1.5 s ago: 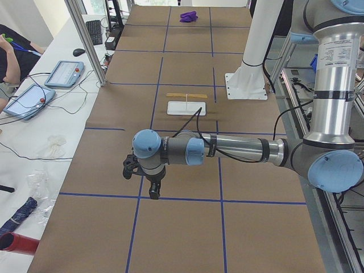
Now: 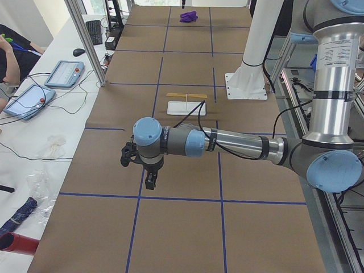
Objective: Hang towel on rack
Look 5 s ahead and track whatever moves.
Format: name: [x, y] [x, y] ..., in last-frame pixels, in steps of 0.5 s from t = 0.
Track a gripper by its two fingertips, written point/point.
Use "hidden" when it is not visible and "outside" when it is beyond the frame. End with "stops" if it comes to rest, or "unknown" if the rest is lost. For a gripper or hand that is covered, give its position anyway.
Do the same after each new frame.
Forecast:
purple towel: [189, 16] [189, 16] [189, 17] [189, 17] [186, 15] [182, 14] [171, 11] [165, 19] [162, 32] [172, 46] [182, 59]
robot's left gripper: [153, 185]/[158, 165] [152, 182]/[158, 162] [152, 179]/[158, 160] [152, 179]/[158, 159] [151, 177]/[157, 158] [145, 172]/[152, 153] [136, 156]/[144, 139] [133, 127]/[139, 110] [144, 93]/[145, 77] [156, 73]/[155, 57] [164, 66]/[163, 51]
robot's right gripper: [185, 11]/[185, 7] [191, 17]/[191, 12] [193, 19]/[194, 14] [193, 20]/[193, 16] [192, 18]/[192, 18] [184, 11]/[184, 10] [171, 6]/[171, 5] [163, 12]/[163, 12] [165, 28]/[165, 28] [178, 50]/[178, 50] [183, 55]/[183, 55]

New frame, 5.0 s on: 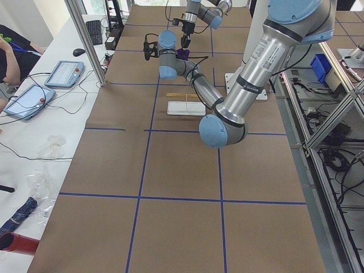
purple towel: [182, 59] [183, 58] [185, 56] [185, 56] [185, 56] [185, 56] [179, 61] [173, 66] [177, 70] [183, 74] [189, 77]
robot's left gripper: [164, 66]/[163, 51] [166, 64]/[166, 51] [169, 63]/[169, 53] [171, 60]/[171, 52] [172, 55]/[172, 55] [172, 54]/[172, 54] [172, 54]/[172, 53] [171, 50]/[171, 50] [166, 40]/[166, 40] [174, 49]/[174, 49] [184, 61]/[184, 60]
robot's right gripper: [183, 55]/[183, 55] [184, 54]/[184, 54] [184, 52]/[184, 52] [184, 51]/[184, 51] [184, 51]/[184, 51] [185, 51]/[184, 51] [187, 48]/[183, 47] [185, 41]/[182, 39] [176, 32]/[176, 27] [172, 25]/[171, 19] [173, 25]/[172, 18]

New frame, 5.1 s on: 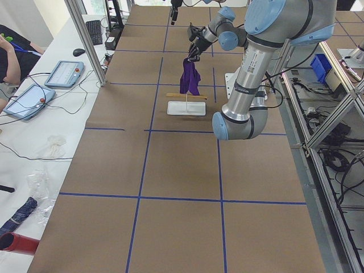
purple towel: [190, 78] [191, 78] [192, 79] [193, 80] [193, 83] [193, 88] [192, 93] stops
robot's left gripper: [185, 63]/[185, 63] [188, 65]/[188, 65] [187, 64]/[187, 64] [188, 65]/[188, 64] [189, 69]/[189, 69] [188, 75]/[188, 75] [184, 83]/[184, 83] [178, 83]/[180, 79] [159, 80]/[166, 77] [131, 97]/[143, 92] [123, 142]/[135, 129]
robot's right gripper: [173, 25]/[172, 19] [173, 26]/[173, 19] [173, 26]/[173, 20] [174, 27]/[173, 20] [174, 27]/[173, 20] [174, 27]/[173, 20] [175, 27]/[175, 20] [176, 24]/[176, 17] [177, 15]/[175, 8] [179, 6]/[177, 1] [179, 4]/outside

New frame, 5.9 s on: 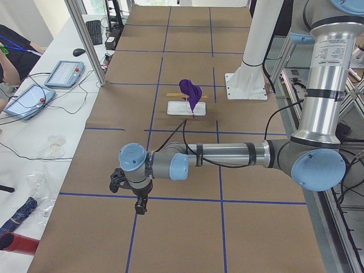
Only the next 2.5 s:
robot's left gripper: [144, 210]/[149, 189] [145, 199]/[149, 179] [146, 195]/[149, 174] stops

